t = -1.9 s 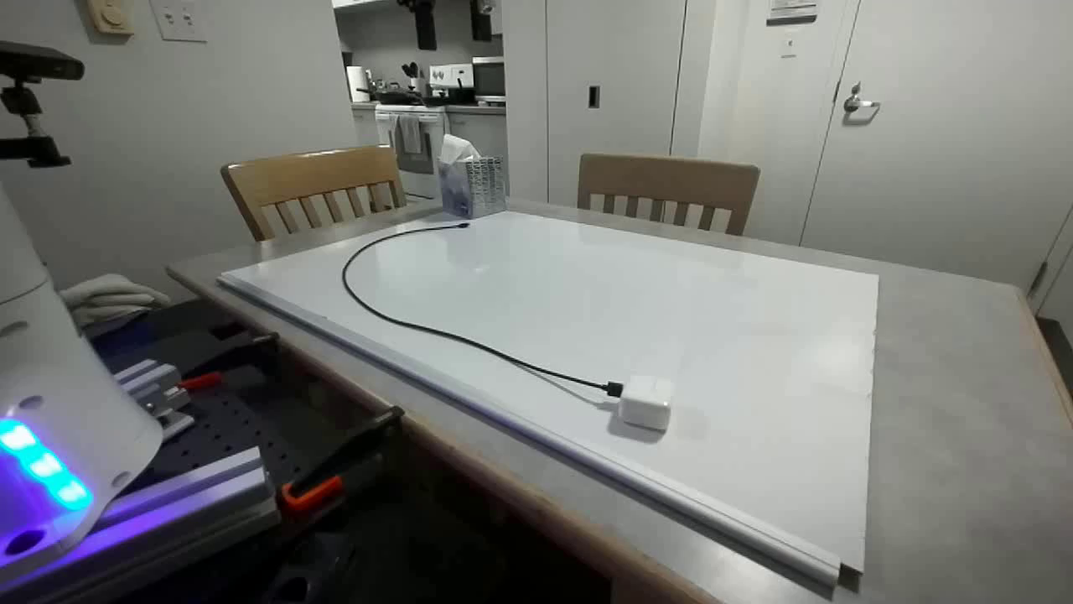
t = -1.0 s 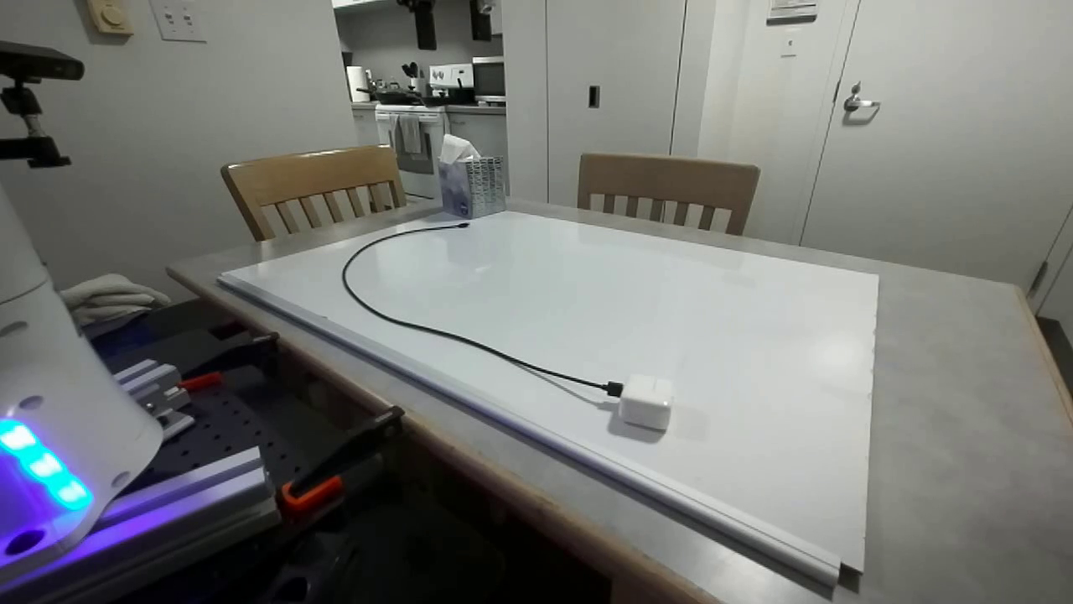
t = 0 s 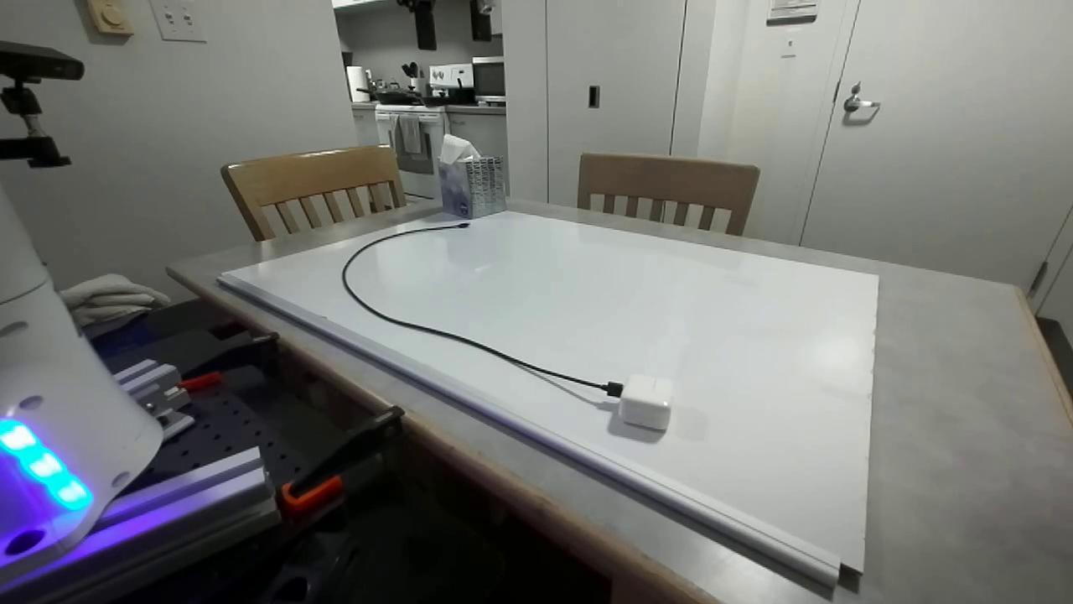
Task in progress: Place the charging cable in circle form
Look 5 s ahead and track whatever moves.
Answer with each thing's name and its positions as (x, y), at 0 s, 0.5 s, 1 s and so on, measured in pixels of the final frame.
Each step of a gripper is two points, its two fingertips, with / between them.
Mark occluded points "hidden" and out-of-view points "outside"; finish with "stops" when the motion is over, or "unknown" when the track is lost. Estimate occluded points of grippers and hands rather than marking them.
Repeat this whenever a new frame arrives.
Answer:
gripper: (486, 41)/(434, 49) (503, 48)/(450, 56) (538, 75)/(482, 83) (537, 81)/(487, 87) (552, 127)/(520, 134) (555, 177)/(531, 173) (549, 181)/(532, 178) (546, 207)/(541, 202) (529, 249)/(534, 240) (532, 276)/(539, 261) (527, 296)/(542, 276)

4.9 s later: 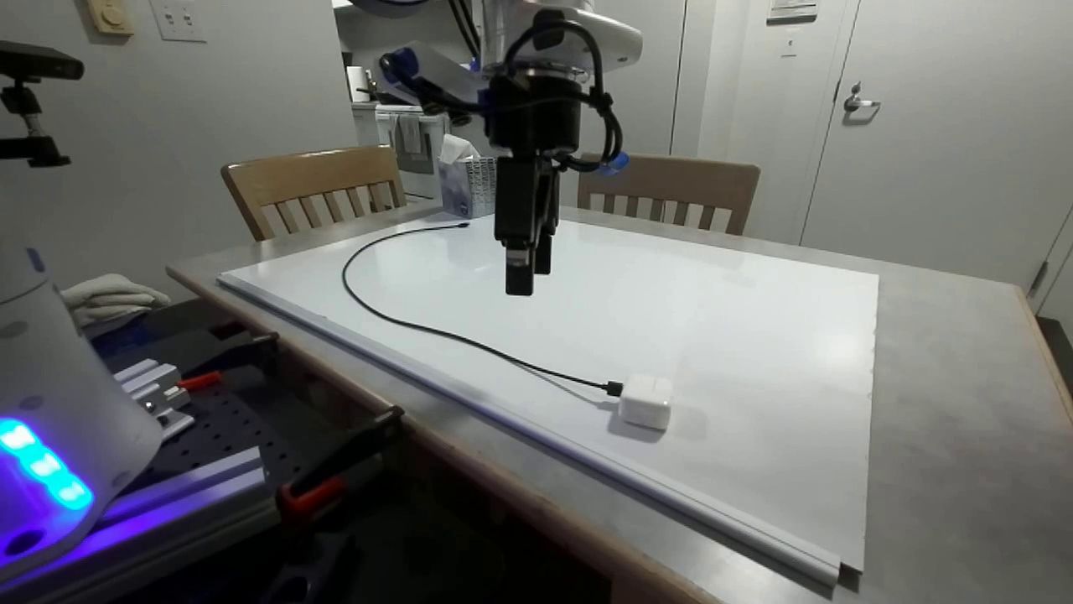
gripper: (529, 291)/(542, 272) (508, 326)/(535, 298) (545, 370)/(569, 325) (550, 373)/(573, 327) (559, 374)/(581, 327) (574, 394)/(594, 344) (618, 390)/(627, 334) (633, 407)/(639, 346) (634, 412)/(639, 350) (633, 411)/(638, 350) (624, 424)/(631, 362)

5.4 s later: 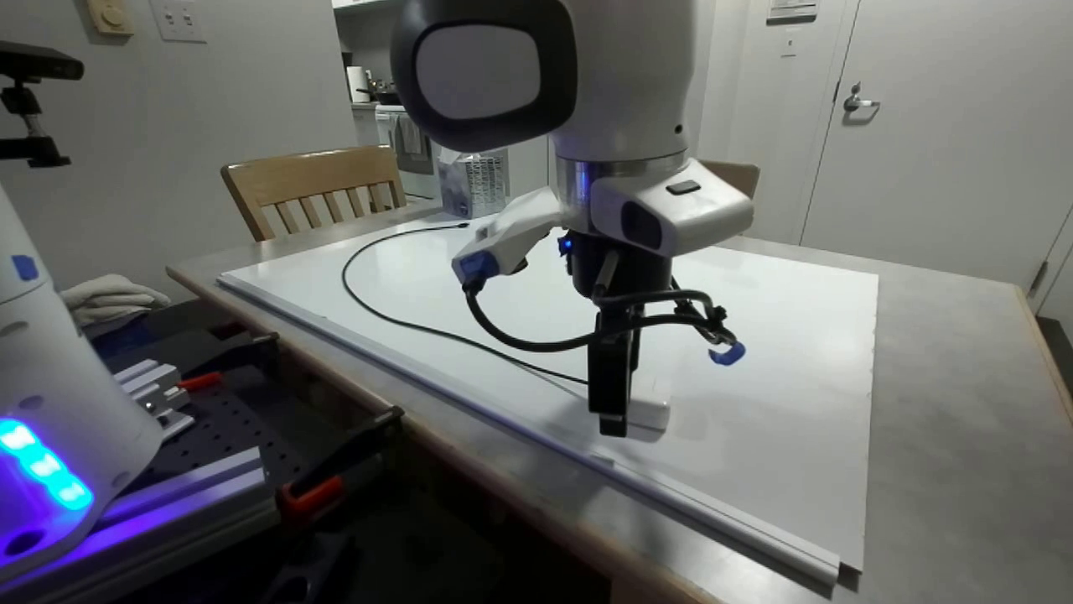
white power adapter: (646, 403) (646, 403) (647, 410) (648, 411) (651, 375) (653, 322) (660, 294) (669, 280) (679, 252) (678, 225) (649, 215)
black charging cable: (456, 315) (456, 316) (457, 318) (459, 319) (458, 309) (457, 295) (461, 287) (468, 283) (482, 275) (491, 269) (477, 268)
gripper: (619, 426)/(627, 364) (615, 423)/(622, 375) (618, 418)/(622, 386) (619, 418)/(623, 387) (637, 392)/(633, 363) (642, 323)/(626, 301) (633, 319)/(616, 299) (637, 316)/(620, 296) (684, 257)/(658, 246) (693, 246)/(666, 237) (645, 220)/(620, 212)

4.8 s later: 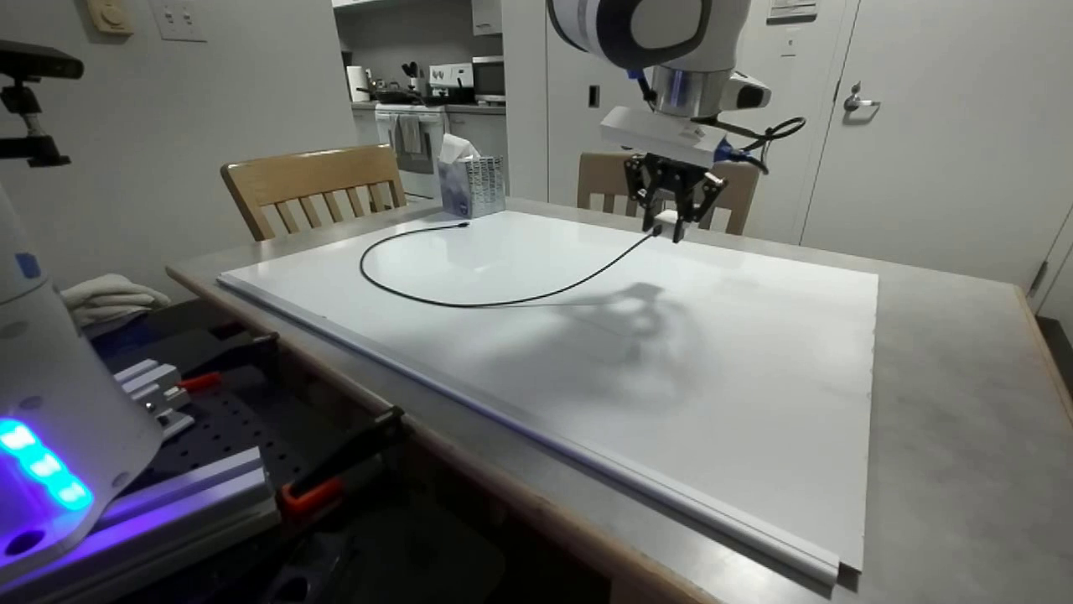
white power adapter: (669, 223) (619, 203) (596, 204) (576, 208) (555, 208) (535, 212) (516, 217) (497, 222) (483, 230) (479, 238) (475, 241)
black charging cable: (486, 270) (463, 265) (454, 267) (446, 268) (442, 268) stops
gripper: (675, 237)/(648, 229) (623, 215)/(597, 208) (607, 217)/(581, 212) (585, 220)/(560, 216) (568, 221)/(544, 219) (549, 225)/(526, 225) (515, 231)/(495, 232) (514, 232)/(495, 233) (504, 233)/(491, 238) (499, 235)/(494, 243) (493, 236)/(492, 244)

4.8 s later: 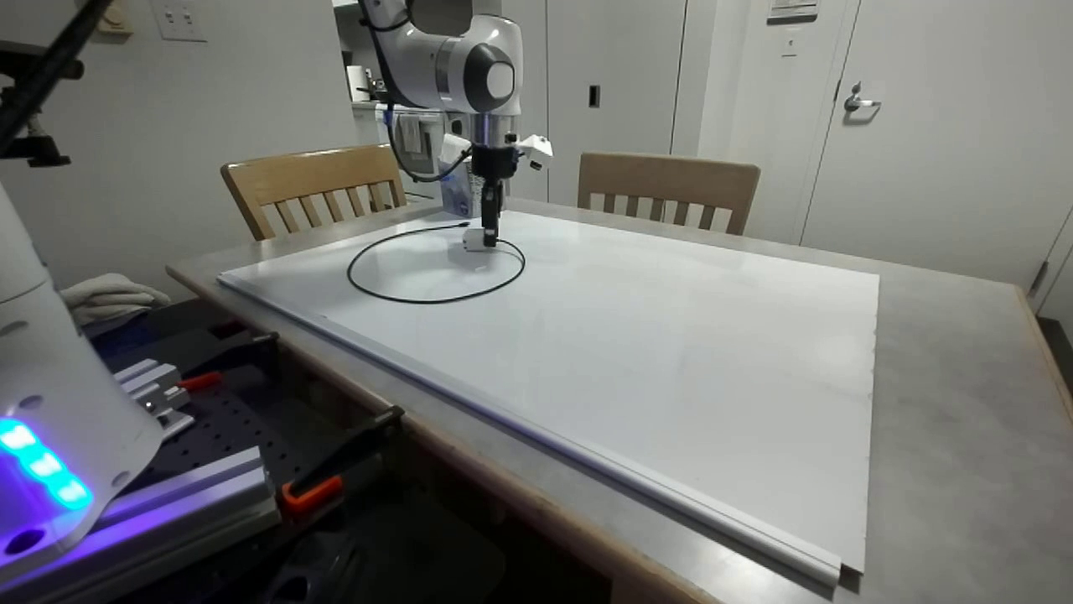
gripper: (493, 236)/(492, 244) (490, 236)/(491, 244) (476, 239)/(485, 245) (467, 245)/(482, 247) (467, 245)/(483, 246) (463, 244)/(482, 240) (464, 244)/(483, 239) (449, 242)/(481, 234) (428, 214)/(453, 199) (430, 205)/(453, 188) (460, 202)/(481, 196)

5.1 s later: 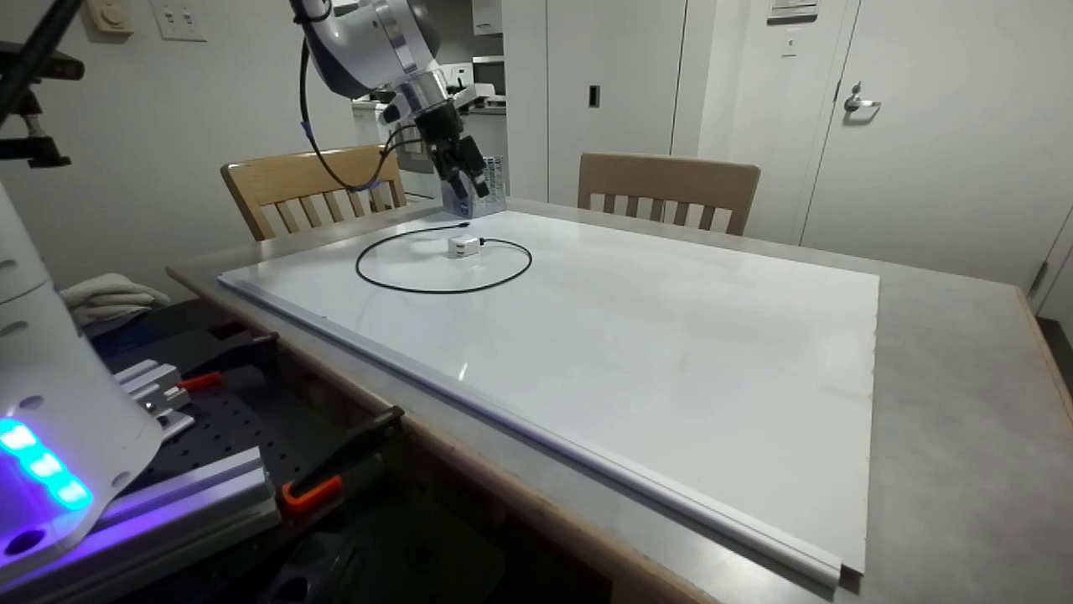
gripper: (463, 196)/(484, 194) (463, 170)/(488, 174) (454, 174)/(480, 181) (451, 194)/(477, 206) (446, 205)/(473, 218) (442, 202)/(471, 213) (438, 206)/(467, 216) (435, 209)/(463, 218) (444, 213)/(470, 220) (445, 218)/(469, 224) (448, 224)/(464, 228)

